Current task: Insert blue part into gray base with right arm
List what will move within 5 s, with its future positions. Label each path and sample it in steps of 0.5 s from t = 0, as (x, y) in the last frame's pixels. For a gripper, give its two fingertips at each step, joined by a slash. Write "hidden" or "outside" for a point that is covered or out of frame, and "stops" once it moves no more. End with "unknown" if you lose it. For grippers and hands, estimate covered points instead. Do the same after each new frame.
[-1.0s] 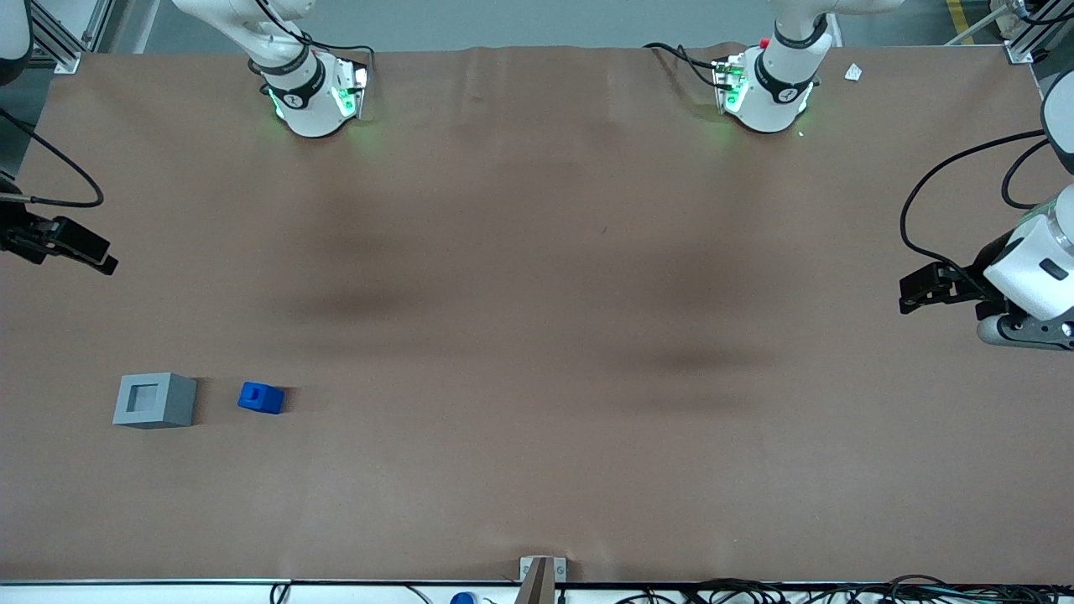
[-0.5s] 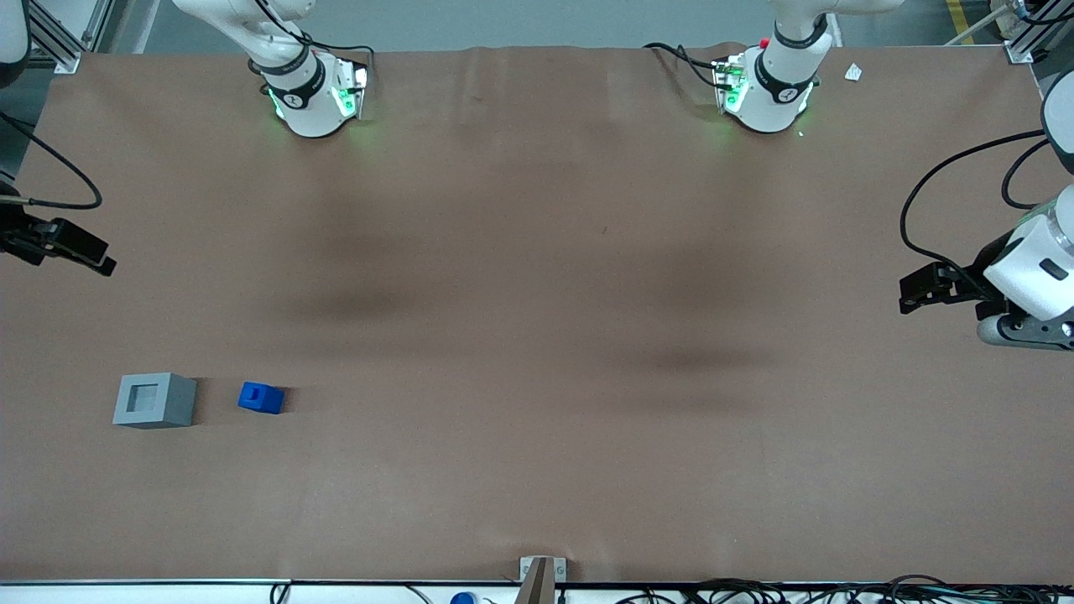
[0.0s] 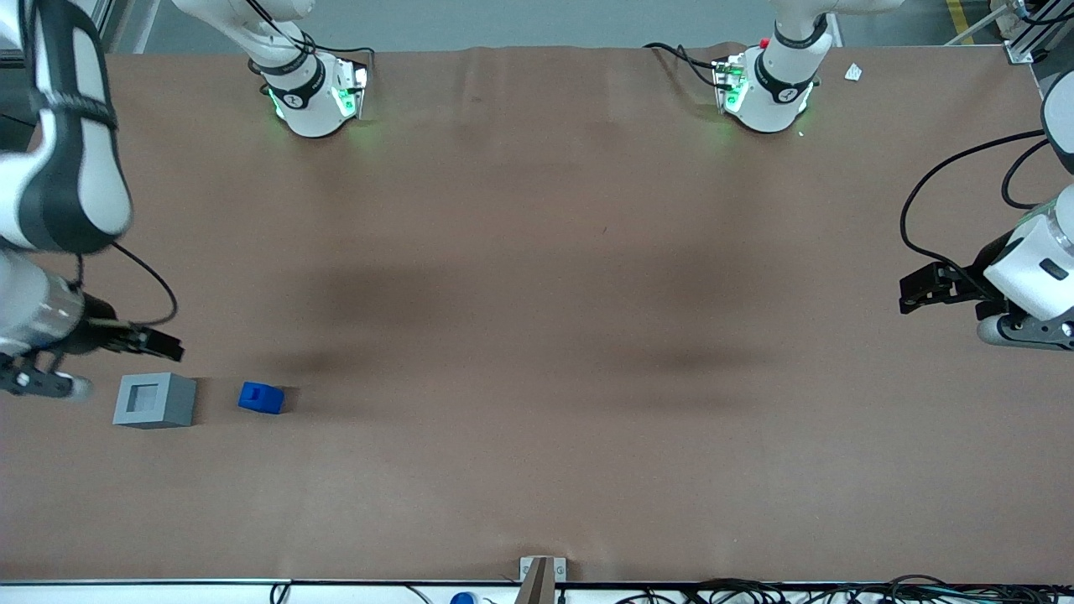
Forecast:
blue part: (260, 398) (260, 398) (260, 398) (260, 398) (258, 397) (211, 393) (142, 394) (136, 400) (128, 397) (131, 395) (135, 391)
gripper: (125, 346)/(178, 354) (191, 391)/(238, 397) (225, 399)/(271, 403) (228, 399)/(272, 404) (240, 399)/(267, 402) (202, 393)/(228, 393) (109, 404)/(136, 400) (116, 407)/(143, 404) (102, 402)/(129, 400) (104, 400)/(131, 398) (112, 398)/(137, 397)

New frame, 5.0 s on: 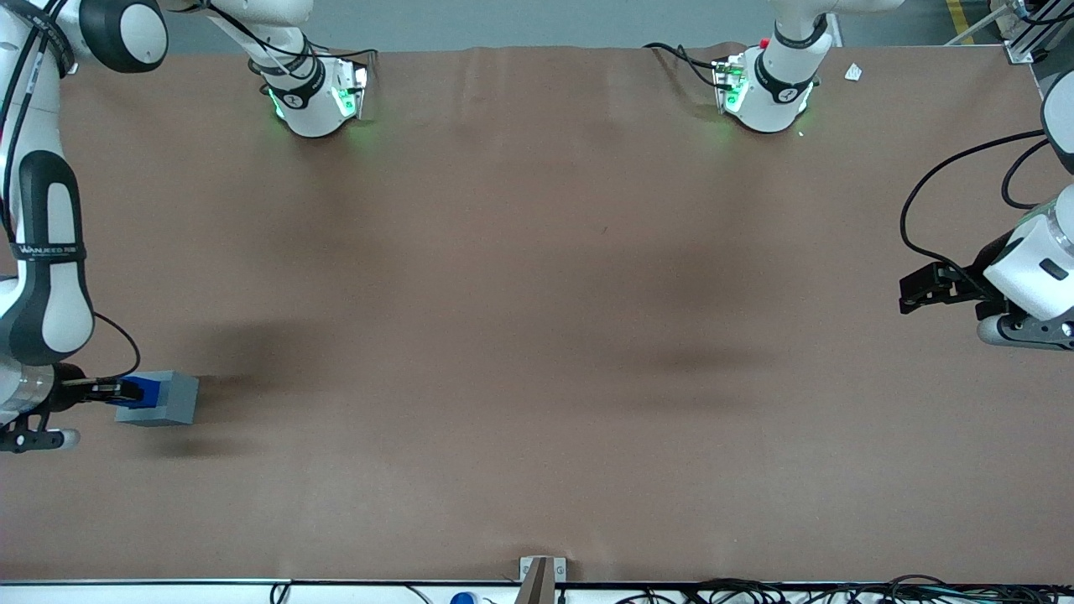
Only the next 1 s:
gripper: (115, 397)/(141, 396) (121, 396)/(148, 394) (85, 363)/(135, 364)

